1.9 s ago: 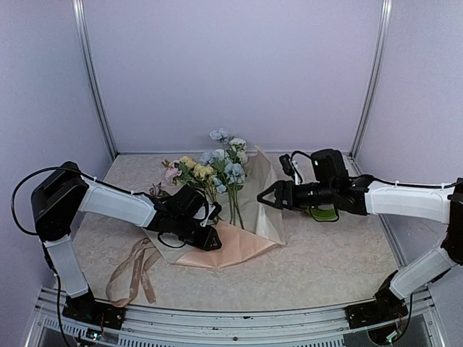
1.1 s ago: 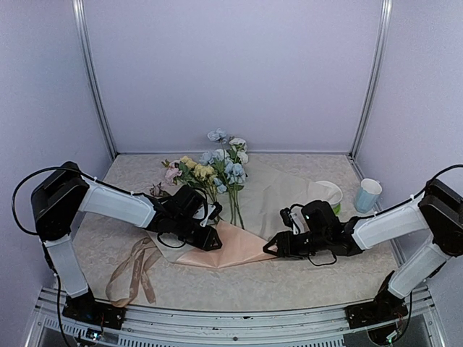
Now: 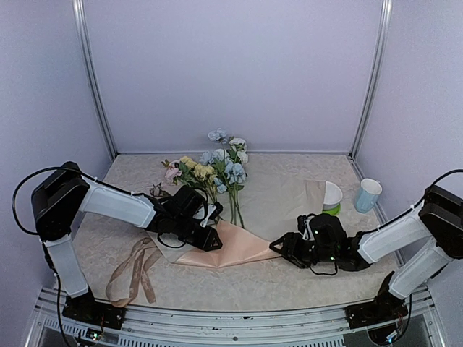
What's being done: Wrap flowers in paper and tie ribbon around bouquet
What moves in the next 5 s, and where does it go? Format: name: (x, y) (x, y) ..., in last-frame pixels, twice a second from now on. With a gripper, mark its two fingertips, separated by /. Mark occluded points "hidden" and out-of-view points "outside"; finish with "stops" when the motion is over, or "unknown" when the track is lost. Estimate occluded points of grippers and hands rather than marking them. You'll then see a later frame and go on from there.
peach wrapping paper: (244, 217) (244, 217) (242, 217) (229, 214) (213, 214) (205, 211) (203, 210) (201, 210) (201, 210) (202, 212) (203, 217)
bunch of artificial flowers: (211, 178) (211, 178) (211, 178) (211, 178) (210, 178) (206, 179) (204, 179) (203, 180) (203, 180) (202, 181) (198, 184)
robot's left gripper: (214, 245)/(220, 247) (214, 245)/(220, 247) (214, 245)/(220, 247) (214, 245)/(220, 247) (215, 243)/(221, 245) (215, 243)/(221, 245) (201, 236)/(211, 237) (179, 201)/(192, 202) (197, 208)/(204, 208) (182, 216)/(182, 216) (178, 234)/(178, 234)
robot's right gripper: (270, 246)/(281, 254) (266, 252)/(274, 258) (272, 252)/(274, 253) (264, 239)/(264, 239) (245, 240)/(245, 239) (229, 244)/(229, 244) (218, 257)/(219, 257) (220, 261)/(220, 260) (220, 261)/(220, 260) (217, 266)/(222, 258) (221, 259)/(229, 244)

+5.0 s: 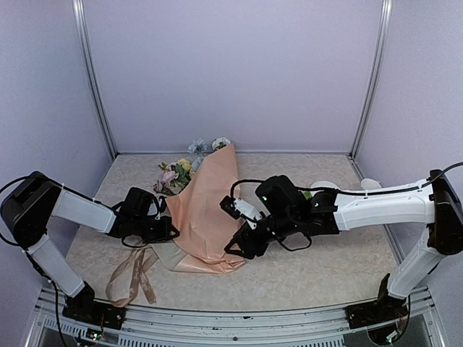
peach wrapping paper: (203, 217) (203, 217) (203, 218) (203, 218) (203, 219) (204, 219) (205, 220) (207, 222) (210, 225) stops
bunch of artificial flowers: (198, 184) (198, 184) (198, 185) (198, 185) (199, 185) (199, 185) (201, 185) (205, 186) (211, 188) (215, 190) (215, 190)
robot's left gripper: (178, 234)/(178, 234) (177, 234)/(177, 234) (177, 233)/(177, 233) (177, 232)/(177, 232) (177, 233)/(177, 233) (178, 232)/(178, 232) (177, 232)/(177, 232) (188, 235)/(188, 235) (187, 239)/(187, 239) (185, 238)/(185, 238) (176, 231)/(185, 231)
robot's right gripper: (226, 250)/(235, 238) (228, 250)/(231, 248) (232, 269)/(233, 268) (227, 262)/(228, 260) (212, 275)/(212, 274) (235, 243)/(244, 239) (236, 256)/(239, 257) (246, 267)/(247, 268) (253, 247)/(261, 248) (205, 258)/(209, 256) (206, 269)/(209, 267)

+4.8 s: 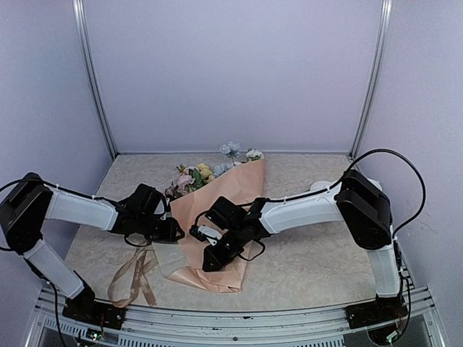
peach wrapping paper: (211, 228) (211, 226) (210, 226) (210, 226) (210, 226) (210, 226) (210, 226) (210, 226) (210, 226) (214, 225) (224, 223)
robot's left gripper: (177, 235)/(184, 235) (191, 274)/(195, 275) (197, 282)/(199, 282) (167, 287)/(174, 287) (168, 283)/(183, 276) (175, 284)/(189, 275) (176, 289)/(191, 276) (175, 284)/(187, 270) (182, 276)/(185, 273) (191, 259)/(191, 259) (217, 248)/(217, 248)
robot's right gripper: (206, 269)/(209, 267) (207, 269)/(210, 268) (211, 269)/(214, 268) (211, 268)/(214, 267) (211, 269)/(214, 268) (211, 269)/(214, 268) (211, 270)/(213, 269) (211, 270)/(213, 269) (211, 270)/(213, 269) (211, 270)/(213, 269) (218, 271)/(219, 271)

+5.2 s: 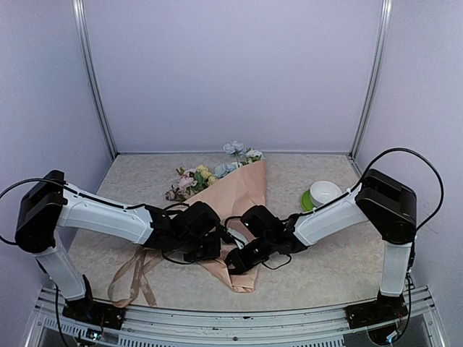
peach wrapping paper: (226, 223) (230, 223) (233, 223) (234, 223) (233, 224) (233, 225) (236, 229) (239, 232) stops
bunch of artificial flowers: (218, 191) (220, 191) (221, 191) (223, 191) (224, 192) (226, 193) (226, 197) stops
robot's left gripper: (218, 253)/(218, 253) (220, 257)/(220, 257) (230, 251)/(230, 251) (257, 248)/(257, 248) (243, 266)/(243, 266) (243, 268)/(243, 268) (246, 275)/(246, 275) (257, 285)/(257, 285) (256, 286)/(256, 286) (256, 286)/(256, 286) (268, 266)/(274, 280)
robot's right gripper: (221, 272)/(223, 272) (246, 246)/(251, 245) (259, 244)/(264, 245) (254, 250)/(255, 250) (257, 237)/(264, 236) (236, 217)/(239, 217) (237, 202)/(240, 204) (241, 195)/(244, 197) (245, 186)/(251, 189) (241, 202)/(241, 202) (246, 203)/(246, 203)

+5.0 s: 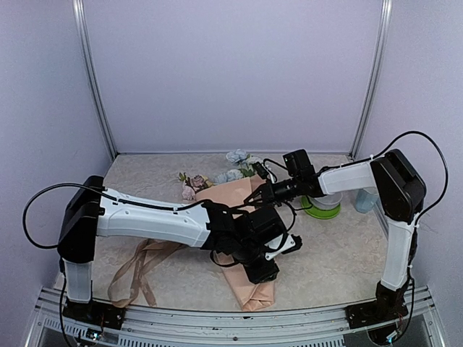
peach wrapping paper: (240, 232) (240, 234) (240, 228) (247, 230) (249, 232) (249, 232) (249, 232) (249, 232) (248, 231) (243, 224) (244, 216)
bunch of artificial flowers: (229, 199) (229, 199) (232, 196) (240, 195) (243, 195) (243, 195) (243, 195) (243, 195) (242, 195) (236, 189) (239, 183)
robot's left gripper: (268, 266)/(274, 280) (272, 259)/(277, 269) (261, 266)/(265, 277) (263, 268)/(267, 280) (279, 231)/(285, 240) (252, 264)/(257, 274) (252, 268)/(256, 278) (252, 268)/(256, 279) (252, 268)/(256, 279) (250, 270)/(254, 284) (239, 253)/(247, 270)
robot's right gripper: (246, 203)/(246, 203) (246, 205)/(246, 205) (255, 195)/(255, 195) (267, 212)/(267, 212) (268, 216)/(268, 216) (268, 216)/(268, 216) (272, 207)/(283, 209) (269, 236)/(277, 243) (263, 241)/(265, 243) (257, 228)/(257, 228) (256, 218)/(256, 218)

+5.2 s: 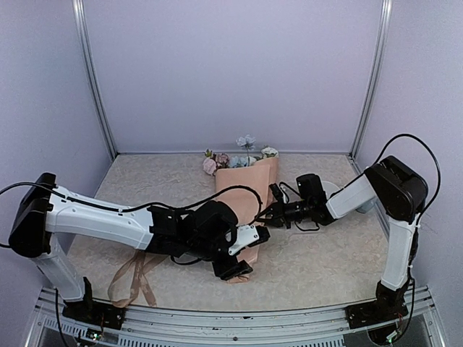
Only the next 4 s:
robot's left gripper: (243, 251)/(251, 272) (227, 256)/(233, 285) (240, 264)/(242, 284) (240, 265)/(241, 286) (239, 267)/(239, 289) (239, 268)/(239, 290) (239, 267)/(239, 286) (234, 255)/(235, 258) (242, 261)/(244, 267)
robot's right gripper: (257, 218)/(257, 218) (256, 218)/(256, 219) (256, 219)/(257, 220) (247, 241)/(254, 247) (243, 244)/(248, 248) (243, 244)/(249, 250) (245, 246)/(246, 247) (243, 243)/(243, 244) (240, 242)/(246, 248)

